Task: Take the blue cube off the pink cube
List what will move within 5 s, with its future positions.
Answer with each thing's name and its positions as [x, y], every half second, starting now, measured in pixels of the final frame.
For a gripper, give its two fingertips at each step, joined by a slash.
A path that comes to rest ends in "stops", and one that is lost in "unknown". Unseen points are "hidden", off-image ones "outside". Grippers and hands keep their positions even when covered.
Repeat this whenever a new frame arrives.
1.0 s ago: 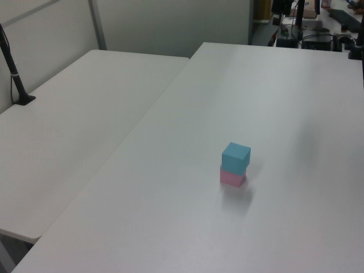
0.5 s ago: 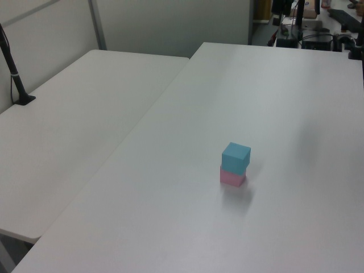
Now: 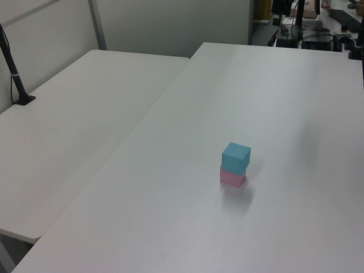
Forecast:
blue cube: [236, 159] [236, 159] [236, 159] [236, 159] [236, 159] [236, 157] [234, 139] [236, 113] [240, 106] [242, 117] [242, 121]
gripper: [286, 16]/[276, 26] [286, 16]/[276, 26] [279, 34]/[274, 46] [259, 90]/[254, 102] [243, 140]/[233, 154] [241, 149]/[233, 164] [237, 147]/[231, 158] [236, 105]/[232, 113] [243, 106]/[240, 115] [242, 111]/[240, 124] [247, 70]/[242, 82]

